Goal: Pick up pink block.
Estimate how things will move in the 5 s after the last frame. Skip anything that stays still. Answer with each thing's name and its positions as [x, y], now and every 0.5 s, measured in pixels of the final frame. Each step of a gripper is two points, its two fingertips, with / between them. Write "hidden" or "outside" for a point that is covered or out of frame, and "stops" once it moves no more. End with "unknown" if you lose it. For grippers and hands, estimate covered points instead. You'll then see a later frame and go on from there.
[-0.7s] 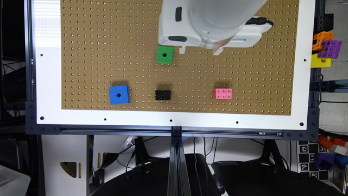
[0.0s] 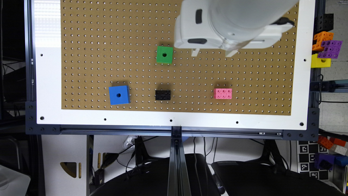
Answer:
white robot gripper: [194, 56]/[228, 57] [202, 67]/[236, 68] [211, 79]/[245, 80] [215, 87]/[249, 88] [212, 89]/[243, 90] [210, 90]/[239, 91] [210, 92]/[238, 93] [209, 92]/[235, 93] [211, 94]/[233, 94] [213, 94]/[231, 94] [216, 94]/[235, 95]

